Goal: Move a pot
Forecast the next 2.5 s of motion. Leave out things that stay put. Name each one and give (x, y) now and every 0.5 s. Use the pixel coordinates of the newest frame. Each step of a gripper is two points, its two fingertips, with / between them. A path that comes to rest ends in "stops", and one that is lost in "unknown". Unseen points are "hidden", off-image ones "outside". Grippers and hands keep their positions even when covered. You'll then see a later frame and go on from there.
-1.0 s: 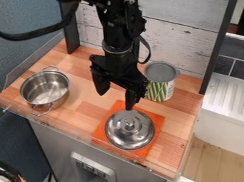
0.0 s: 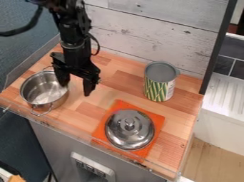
steel pot: (45, 90) (45, 91) (46, 90) (54, 82) (87, 71) (107, 67)
black robot gripper: (64, 85)/(87, 95) (61, 93)/(79, 101) (63, 92)/(69, 95) (68, 79)/(73, 82) (99, 68)/(104, 71) (120, 68)/(125, 71)

